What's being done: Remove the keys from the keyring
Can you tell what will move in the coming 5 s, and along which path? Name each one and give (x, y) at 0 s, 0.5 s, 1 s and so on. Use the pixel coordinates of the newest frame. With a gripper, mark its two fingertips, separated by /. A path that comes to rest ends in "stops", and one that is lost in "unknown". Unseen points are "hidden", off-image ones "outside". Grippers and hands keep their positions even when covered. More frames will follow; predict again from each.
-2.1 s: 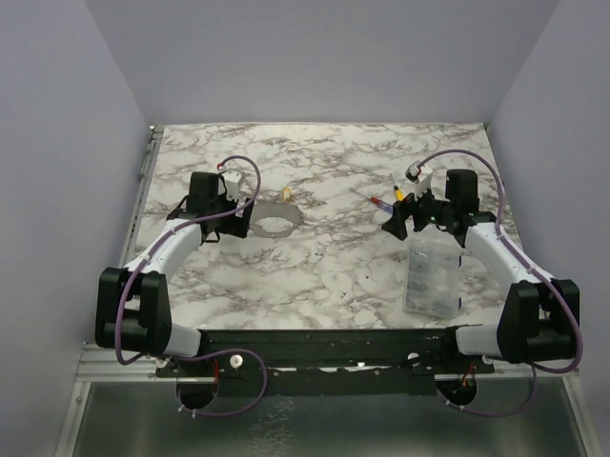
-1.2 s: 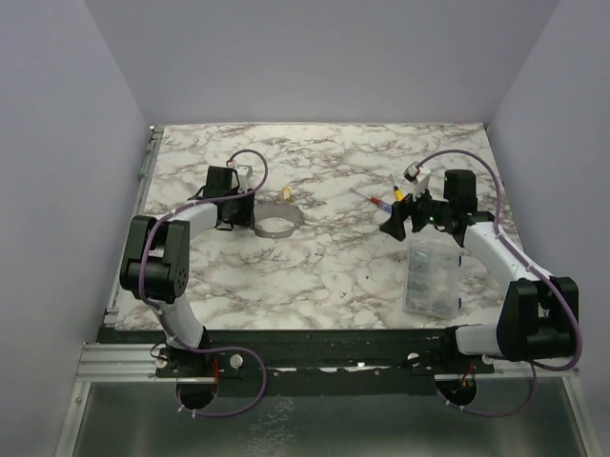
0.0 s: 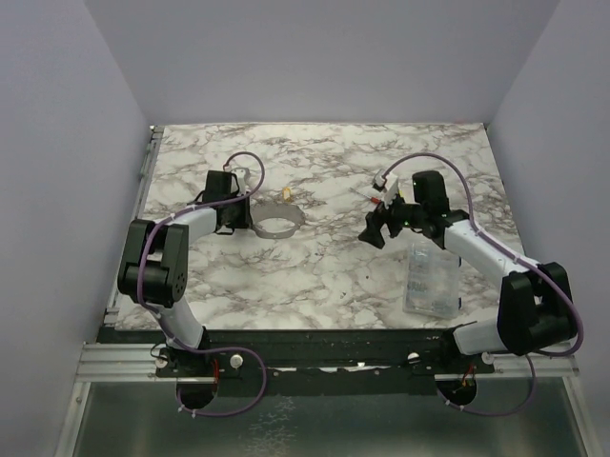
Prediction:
large flat metal keyring disc: (277, 220) (285, 218) (286, 226) (284, 234) (289, 231) (297, 227) (303, 227) (307, 227) (306, 225) (302, 215) (298, 193)
key with yellow tag: (287, 194) (288, 194) hidden hidden hidden (315, 247) (312, 253) (312, 253) (312, 249) (308, 235) (307, 205)
robot's left gripper: (248, 222)/(252, 222) (258, 222)/(258, 222) (267, 224)/(267, 224) (265, 226)/(265, 226) (255, 224)/(272, 225) (252, 183)/(272, 204) (281, 203)/(291, 227) (296, 223)/(299, 232) (295, 223)/(299, 231) (292, 213)/(296, 219) (289, 194)/(294, 198)
robot's right gripper: (359, 236)/(375, 214) (323, 238)/(334, 206) (302, 254)/(308, 224) (293, 241)/(296, 227) (291, 237)/(291, 236) (296, 221)/(296, 220) (299, 226)/(299, 224) (297, 221)/(297, 220) (307, 218)/(306, 201) (326, 217)/(329, 190) (336, 208)/(337, 182)

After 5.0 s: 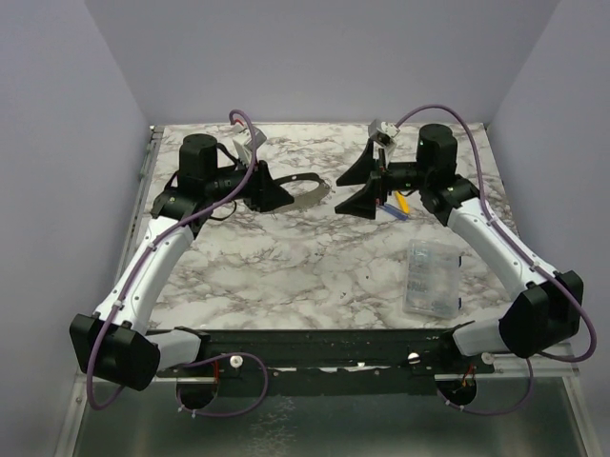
large flat metal keyring disc: (298, 192) (300, 195) (301, 202) (301, 215) (299, 225) (294, 216) (298, 204) (300, 198) (302, 198) (300, 199) (291, 203)
key with yellow tag: (307, 205) (310, 220) (304, 240) (311, 250) (313, 259) (301, 246) (321, 226) (315, 227) (318, 227) (322, 223) hidden
robot's left gripper: (289, 194)/(294, 198) (294, 197)/(298, 201) (291, 197)/(299, 206) (286, 187)/(296, 213) (304, 230)/(304, 230) (302, 217)/(302, 217) (306, 199)/(306, 199) (310, 196)/(310, 196) (312, 195)/(312, 195) (311, 194)/(311, 194) (297, 197)/(297, 197)
robot's right gripper: (336, 208)/(337, 182) (318, 211)/(318, 186) (318, 203)/(318, 202) (322, 214)/(322, 213) (321, 223)/(321, 222) (342, 215)/(345, 188) (335, 233)/(339, 212) (320, 227)/(324, 200) (316, 224)/(319, 205) (316, 222)/(317, 216) (316, 224)/(316, 222)

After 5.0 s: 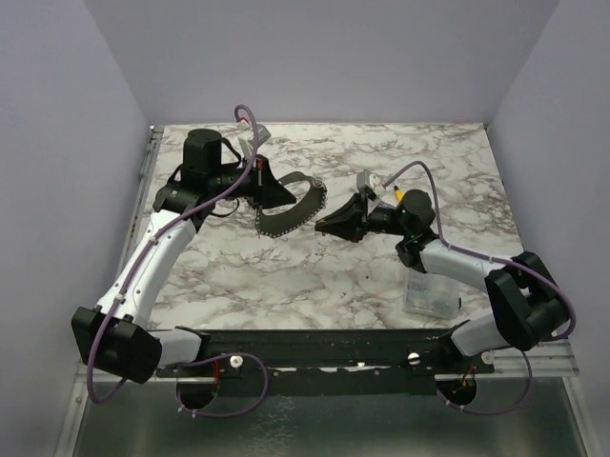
large flat metal keyring disc: (291, 204) (289, 226) (287, 242) (290, 257) (293, 264) stops
key with yellow tag: hidden (326, 241) (327, 253) (329, 264) (330, 266) stops
robot's left gripper: (296, 198)/(296, 198) (285, 220)/(285, 220) (285, 244)/(285, 244) (280, 252)/(283, 253) (276, 236)/(283, 246) (299, 258)/(300, 269) (316, 257)/(316, 267) (317, 262)/(317, 267) (318, 264)/(318, 268) (315, 264)/(315, 264) (314, 257)/(314, 257)
robot's right gripper: (316, 224)/(316, 223) (315, 229)/(315, 228) (321, 256)/(321, 255) (320, 263)/(320, 262) (322, 268)/(322, 268) (321, 269)/(321, 269) (322, 271)/(322, 271) (322, 272)/(322, 271) (323, 272)/(323, 272) (322, 271)/(323, 270) (324, 266)/(324, 266)

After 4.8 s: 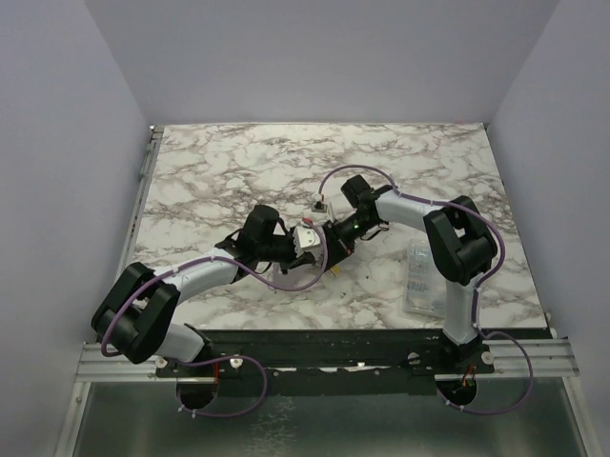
robot's left gripper: (314, 259)/(314, 259) (313, 256)/(313, 256) (316, 257)/(316, 257) (315, 253)/(317, 262) (303, 246)/(308, 262) (312, 253)/(315, 266) (318, 258)/(319, 264) (320, 257)/(320, 257) (325, 257)/(325, 257) (312, 243)/(315, 258) (316, 255)/(319, 265)

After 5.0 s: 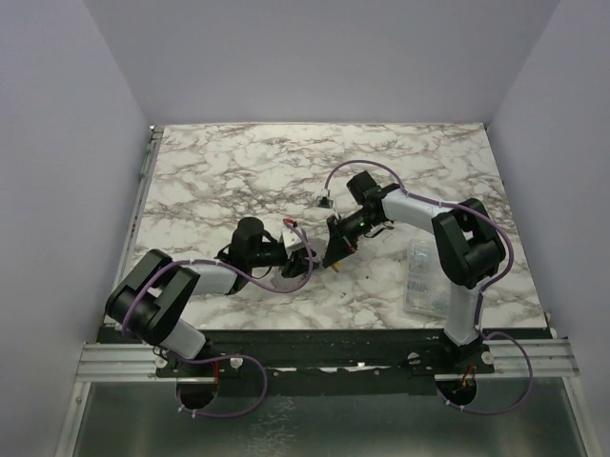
large flat metal keyring disc: (296, 266) (296, 266) (297, 266) (304, 266) (308, 263) (300, 258) (313, 245) (327, 237) (343, 237) (335, 234) (312, 233)
key with yellow tag: (335, 267) (335, 267) (336, 267) (339, 264) hidden (336, 255) (346, 234) hidden hidden hidden (335, 207)
robot's left gripper: (317, 255)/(319, 265) (320, 258)/(321, 265) (321, 261)/(321, 261) (326, 258)/(326, 258) (320, 252)/(321, 255) (303, 233)/(312, 251) (250, 194)/(268, 215) (243, 189)/(264, 214) (241, 183)/(260, 213) (246, 195)/(259, 226) (250, 201)/(259, 234)
robot's right gripper: (324, 265)/(324, 264) (324, 266)/(324, 265) (324, 266)/(324, 266) (328, 263)/(328, 262) (327, 261)/(327, 260) (326, 258)/(326, 257) (334, 233)/(334, 232) (344, 217)/(344, 215) (343, 215)/(342, 213) (335, 213)/(334, 212) (326, 215)/(325, 214)

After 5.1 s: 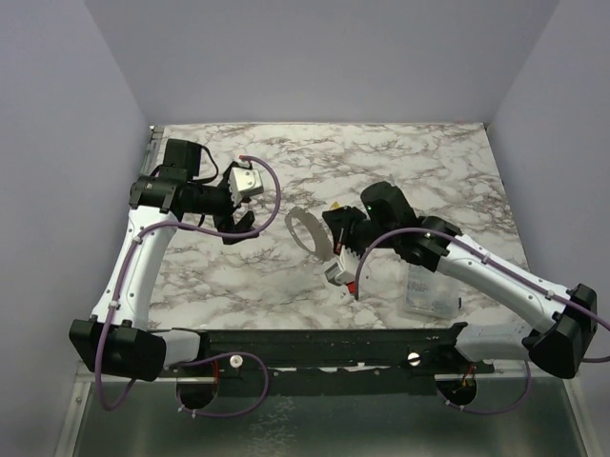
large flat metal keyring disc: (309, 233) (303, 240) (301, 256) (293, 266) (293, 262) (292, 263) (292, 258) (295, 246) (297, 243) (300, 250) (311, 259)
key with yellow tag: (335, 207) (324, 210) (310, 218) (304, 222) (305, 222) (305, 220) (305, 219) (312, 213) (316, 210) (320, 214) (316, 219)
robot's left gripper: (251, 201)/(259, 233) (259, 201)/(262, 227) (271, 218)/(269, 237) (281, 228)/(279, 242) (294, 233)/(291, 248) (296, 236)/(294, 246) (297, 241)/(297, 241) (304, 225)/(304, 225) (304, 225)/(304, 225) (298, 220)/(298, 220) (287, 217)/(290, 219)
robot's right gripper: (324, 217)/(323, 216) (312, 221)/(312, 220) (299, 229)/(298, 229) (294, 234)/(294, 234) (294, 234)/(294, 234) (294, 233)/(294, 233) (294, 231)/(294, 231) (301, 223)/(301, 223) (304, 218)/(304, 217) (308, 227)/(308, 226) (305, 227)/(305, 226)

